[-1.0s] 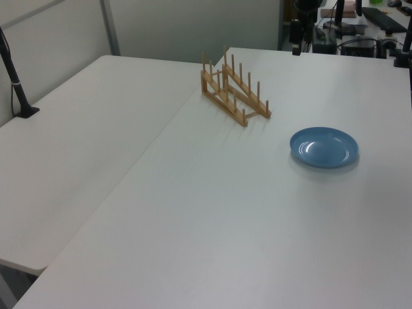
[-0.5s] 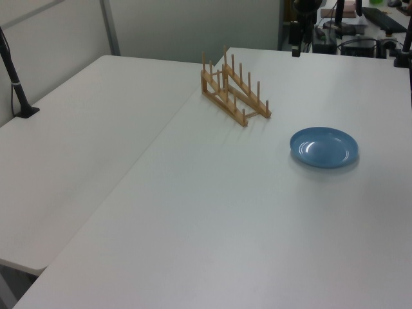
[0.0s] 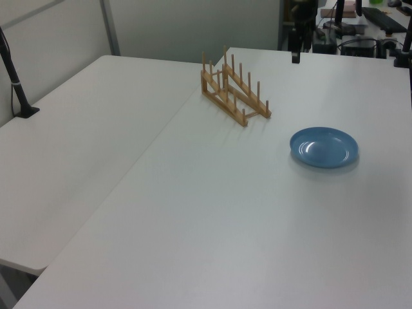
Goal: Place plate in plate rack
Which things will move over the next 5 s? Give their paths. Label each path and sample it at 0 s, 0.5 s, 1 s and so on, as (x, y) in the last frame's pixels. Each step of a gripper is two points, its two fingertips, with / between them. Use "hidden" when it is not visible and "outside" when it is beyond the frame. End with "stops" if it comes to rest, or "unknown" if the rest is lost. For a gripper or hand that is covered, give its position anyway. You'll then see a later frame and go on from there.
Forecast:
blue plate: (324, 147) (324, 147) (324, 147) (324, 147) (326, 148) (306, 118) (277, 67) (247, 34) (237, 38) (234, 42) (235, 51)
gripper: (307, 49)/(296, 63) (305, 82)/(309, 94) (315, 109)/(319, 116) (315, 124)/(319, 129) (316, 130)/(317, 131) (299, 101)/(299, 101) (276, 38)/(275, 38) (261, 10)/(260, 11) (256, 21)/(256, 21) (254, 25)/(253, 26) (254, 33)/(253, 33)

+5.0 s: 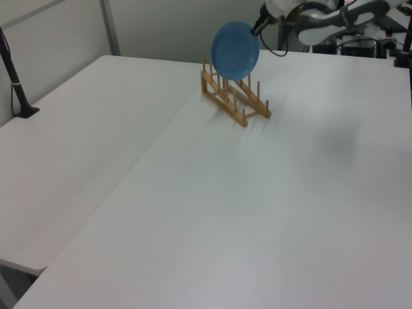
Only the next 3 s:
blue plate: (235, 51) (234, 55) (233, 67) stops
gripper: (254, 32)/(253, 33) (253, 36)/(252, 37) (254, 21)/(241, 32) (258, 30)/(240, 42) (275, 47)/(258, 60) (305, 37)/(291, 51) (314, 35)/(302, 48)

